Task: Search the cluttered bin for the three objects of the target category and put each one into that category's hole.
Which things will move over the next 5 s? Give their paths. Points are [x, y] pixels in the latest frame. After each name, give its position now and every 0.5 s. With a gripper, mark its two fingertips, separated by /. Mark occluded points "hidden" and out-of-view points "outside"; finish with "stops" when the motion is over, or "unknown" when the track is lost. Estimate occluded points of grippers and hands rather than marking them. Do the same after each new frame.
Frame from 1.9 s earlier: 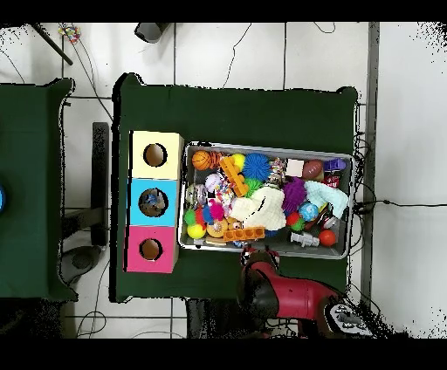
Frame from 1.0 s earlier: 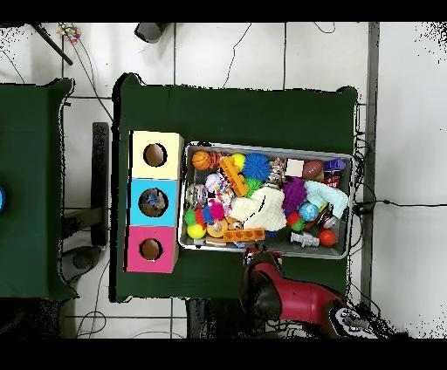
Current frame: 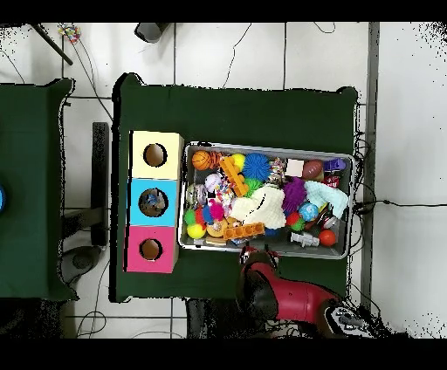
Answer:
long orange building block: [244, 231] [242, 227] [241, 224] [238, 221] [234, 218] [233, 216] [234, 217] [236, 219] [247, 221] [253, 226] [254, 229]
toy donut: [217, 227] [216, 224] [216, 223] [216, 221] stops
robot gripper: [247, 241]/[271, 245] [239, 238]/[263, 242] [233, 235]/[256, 239] [230, 232]/[253, 237] [223, 230]/[244, 236] [220, 229]/[241, 236] [221, 230]/[241, 238] [230, 230]/[247, 240] [249, 232]/[262, 241] [245, 243]/[255, 242] [226, 251]/[235, 245]

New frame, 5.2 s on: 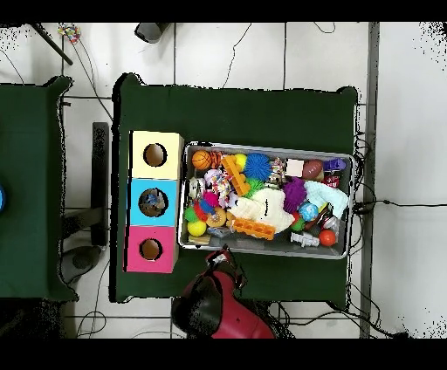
colorful speckled bundle: [221, 184] [221, 184] [221, 184] [221, 184] [221, 184] [218, 177] [217, 173] [217, 172] [216, 168] [216, 161] [216, 161]
robot gripper: [217, 253]/[226, 246] [229, 253]/[237, 247] [228, 249]/[237, 243] [218, 242]/[228, 236] [221, 222]/[231, 217] [222, 206]/[232, 202] [222, 199]/[232, 195] [221, 200]/[231, 195] [221, 206]/[231, 201] [224, 225]/[233, 219] [228, 241]/[237, 235]

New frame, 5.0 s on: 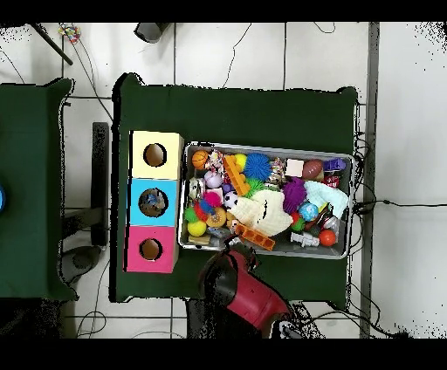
robot gripper: [228, 240]/[237, 235] [226, 247]/[236, 242] [219, 247]/[230, 242] [212, 243]/[223, 238] [211, 240]/[222, 235] [213, 239]/[224, 234] [213, 237]/[224, 233] [210, 236]/[221, 232] [210, 232]/[221, 228] [215, 219]/[226, 215] [221, 202]/[232, 199]

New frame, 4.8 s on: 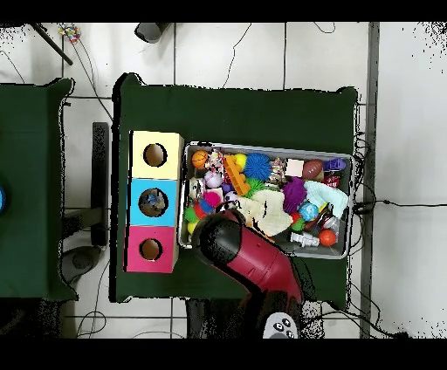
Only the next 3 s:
long orange building block: [236, 175] [236, 175] [236, 175] [236, 175] [236, 175] [236, 175] [255, 176]
robot gripper: [221, 206]/[233, 202] [220, 194]/[231, 192] [218, 188]/[230, 185] [220, 187]/[233, 185] [222, 188]/[235, 186] [222, 189]/[235, 188] [242, 193]/[254, 192]

